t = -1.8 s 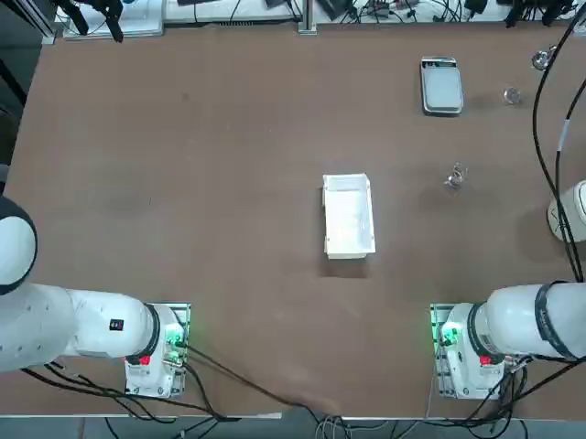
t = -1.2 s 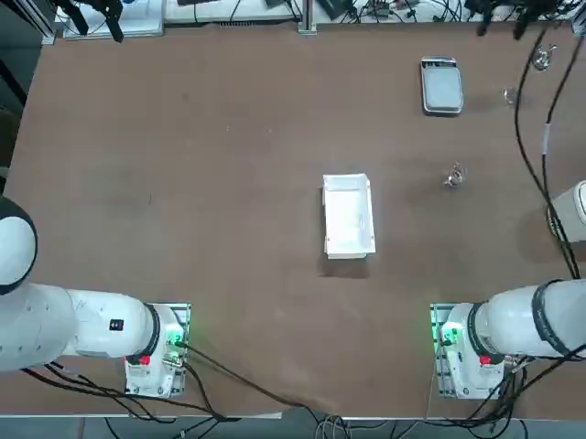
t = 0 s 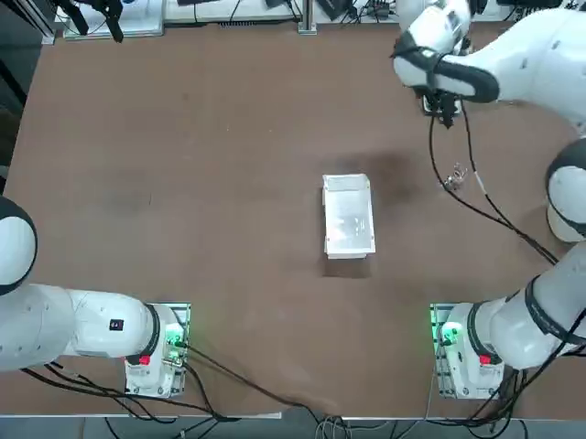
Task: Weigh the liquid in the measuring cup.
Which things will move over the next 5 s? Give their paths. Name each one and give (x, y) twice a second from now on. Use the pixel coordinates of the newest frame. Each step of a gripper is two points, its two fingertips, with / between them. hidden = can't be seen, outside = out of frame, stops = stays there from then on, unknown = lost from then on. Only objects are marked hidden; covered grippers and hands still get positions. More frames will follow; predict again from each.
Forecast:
small clear measuring cup: (455, 177) (455, 177) (455, 177) (455, 177) (455, 177) (455, 177) (455, 177) (455, 177) (455, 177) (456, 169) (455, 147)
right gripper: (448, 127)/(457, 106) (447, 153)/(452, 130) (447, 179)/(448, 155) (449, 186)/(449, 161) (451, 187)/(452, 161) (454, 187)/(455, 161) (455, 187)/(456, 163) (456, 186)/(457, 165) (457, 186)/(457, 167) (457, 178)/(457, 165) (456, 156)/(455, 143)

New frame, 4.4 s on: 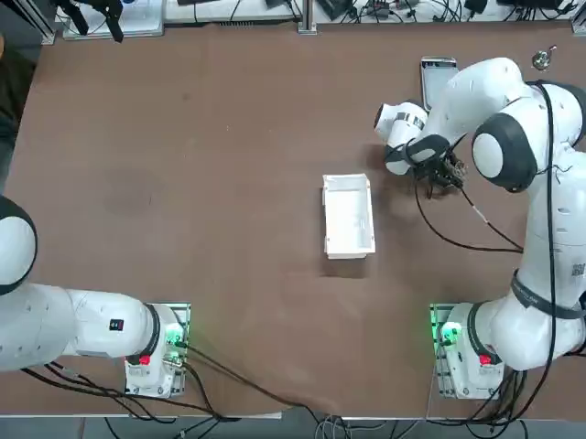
small clear measuring cup: (456, 175) (455, 153) hidden hidden hidden hidden hidden hidden hidden hidden (443, 76)
right gripper: (457, 183)/(457, 170) (456, 162)/(455, 148) (452, 128)/(451, 114) (446, 95)/(444, 83) (437, 84)/(435, 72) (437, 84)/(435, 72) (443, 82)/(441, 70) (448, 85)/(445, 65) (448, 87)/(445, 63) (439, 83)/(437, 59) (443, 52)/(448, 29)

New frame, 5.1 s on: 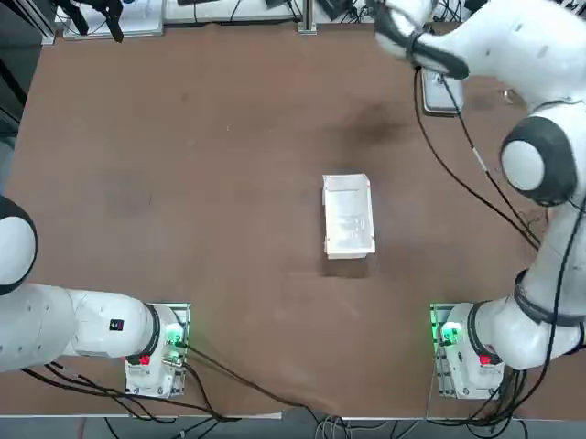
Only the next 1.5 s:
right gripper: (446, 42)/(452, 20) (467, 31)/(485, 18) (488, 21)/(518, 16) (499, 16)/(535, 15)

